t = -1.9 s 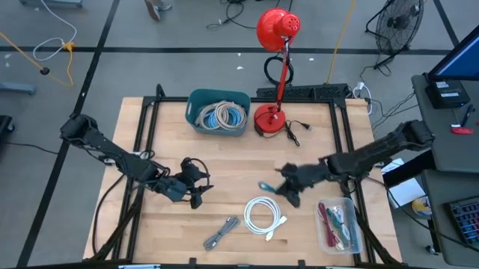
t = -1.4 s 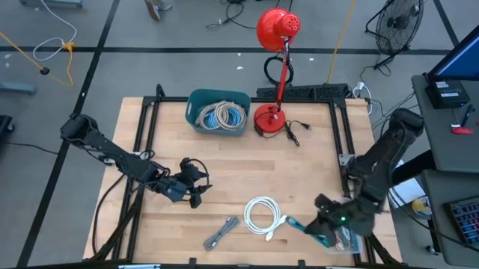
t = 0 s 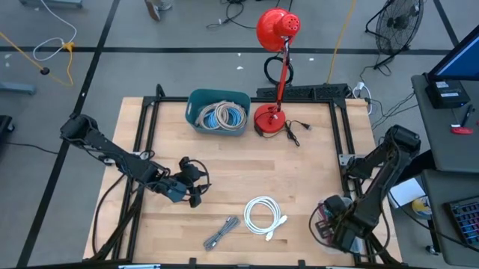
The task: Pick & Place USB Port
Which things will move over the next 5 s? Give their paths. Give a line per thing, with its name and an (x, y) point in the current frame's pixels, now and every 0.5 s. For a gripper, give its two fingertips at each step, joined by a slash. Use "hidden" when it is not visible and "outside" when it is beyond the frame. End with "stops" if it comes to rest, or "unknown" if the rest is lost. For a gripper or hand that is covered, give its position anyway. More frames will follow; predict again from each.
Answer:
robot's right gripper: (338, 223)/(338, 223) (334, 227)/(335, 226) (327, 220)/(333, 217) (329, 220)/(336, 217) (332, 234)/(334, 233) (331, 240)/(336, 237) (336, 236)/(337, 235) (333, 236)/(334, 235) (324, 238)/(329, 235) (321, 231)/(325, 228) (300, 191)/(301, 186)

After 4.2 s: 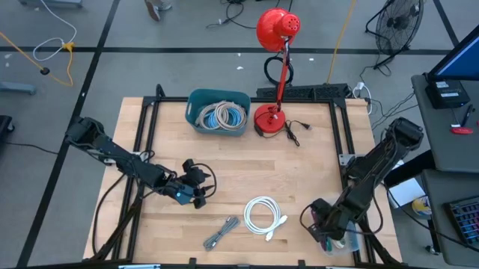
white coiled cable: (263, 217) (263, 217) (263, 217) (263, 217) (263, 217) (263, 217) (263, 215) (250, 199) (226, 138) (212, 110) (208, 108)
robot's left gripper: (211, 176)/(214, 186) (211, 176)/(214, 186) (211, 176)/(215, 186) (212, 175)/(215, 185) (212, 175)/(215, 185) (212, 178)/(215, 188) (211, 179)/(215, 189) (211, 179)/(215, 189) (211, 182)/(213, 192) (207, 190)/(208, 201) (204, 194)/(206, 204)
robot's right gripper: (320, 236)/(324, 233) (315, 221)/(318, 218) (294, 177)/(294, 170) (262, 175)/(263, 168) (267, 197)/(267, 190) (267, 204)/(267, 196) (268, 204)/(269, 197) (259, 187)/(259, 186) (235, 130)/(236, 129) (228, 88)/(229, 88) (219, 95)/(220, 94)

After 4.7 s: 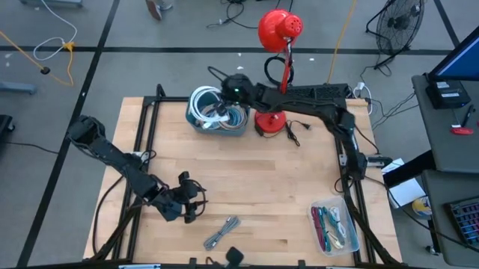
white coiled cable: (207, 107) (208, 109) (209, 111) (210, 113) (208, 116) stops
robot's left gripper: (206, 191)/(208, 201) (203, 195)/(205, 205) (203, 195)/(205, 205) (203, 194)/(205, 205) (203, 194)/(205, 205) (203, 194)/(205, 204) (202, 197)/(204, 207) (213, 215)/(212, 227) (211, 223)/(212, 234) (217, 213)/(221, 223) (224, 222)/(226, 232)
robot's right gripper: (221, 91)/(222, 90) (224, 93)/(225, 93) (224, 98)/(225, 98) (222, 102)/(223, 102) (220, 110)/(222, 107) (210, 108)/(217, 101) (208, 173)/(208, 162) (250, 204)/(249, 193) (268, 189)/(270, 179) (270, 188)/(271, 177) (269, 185)/(271, 175)

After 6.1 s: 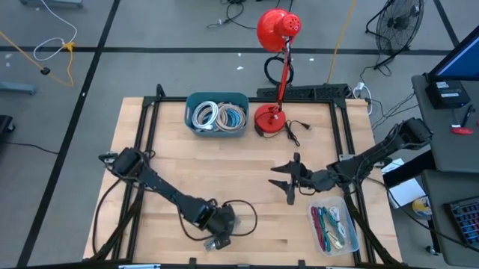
gray cable bundle: (222, 233) (223, 223) (222, 188) (230, 198) (233, 203) (234, 207) (240, 210) (269, 209) (298, 209) (316, 212) (321, 220)
robot's left gripper: (220, 223)/(223, 233) (228, 217)/(228, 218) (224, 180)/(224, 180) (237, 197)/(237, 197) (235, 197)/(235, 197) (233, 200)/(233, 200) (204, 184)/(205, 185) (200, 188)/(201, 189) stops
robot's right gripper: (269, 179)/(271, 170) (269, 182)/(271, 173) (263, 180)/(263, 170) (231, 212)/(229, 199) (228, 211)/(226, 199) (228, 206)/(228, 205) (237, 211)/(236, 211) (254, 212)/(255, 211) (291, 221)/(291, 221) (320, 221)/(320, 220) (326, 226)/(326, 226)

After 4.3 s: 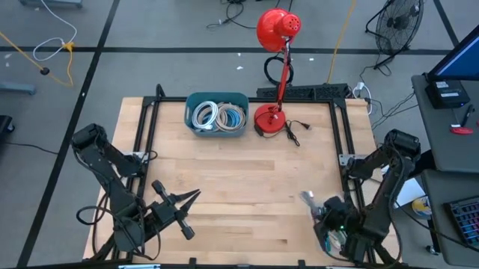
gray cable bundle: (315, 208) (318, 218) (327, 223) (329, 224) (329, 224) (329, 224) (329, 225) stops
robot's left gripper: (199, 190)/(200, 191) (199, 190)/(200, 191) (201, 193)/(202, 194) (201, 193)/(202, 195) (201, 193)/(202, 195) (201, 193)/(202, 195) (201, 193)/(202, 195) (205, 201)/(206, 203) (195, 201)/(196, 203) (182, 171)/(183, 173) (178, 152)/(179, 153)
robot's right gripper: (315, 214)/(315, 214) (323, 229)/(324, 229) (332, 230)/(333, 230) (334, 226)/(335, 225) (334, 227)/(335, 227) (330, 231)/(333, 228) (321, 238)/(324, 234) (291, 243)/(292, 237) (255, 222)/(254, 217) (237, 189)/(237, 185) (236, 179)/(236, 175)

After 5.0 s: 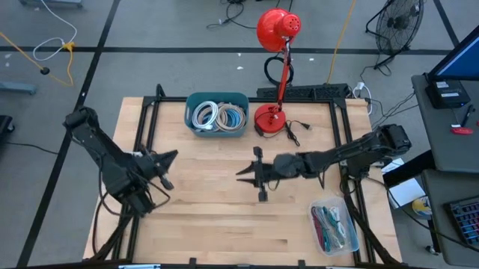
red desk lamp: (278, 70) (278, 70) (284, 70) stops
robot's left gripper: (178, 152)/(179, 153) (165, 129)/(166, 130) (159, 122)/(160, 123) (160, 123)/(161, 124) (161, 124)/(162, 125) (163, 126)/(164, 127) stops
robot's right gripper: (236, 179)/(236, 175) (242, 144)/(242, 144) (251, 117)/(251, 117) (253, 136)/(253, 136) (265, 150)/(265, 150) (281, 156)/(281, 156) (286, 161)/(286, 161) (290, 163)/(290, 163) (295, 162)/(295, 162) (297, 158)/(297, 158) (297, 154)/(297, 154)

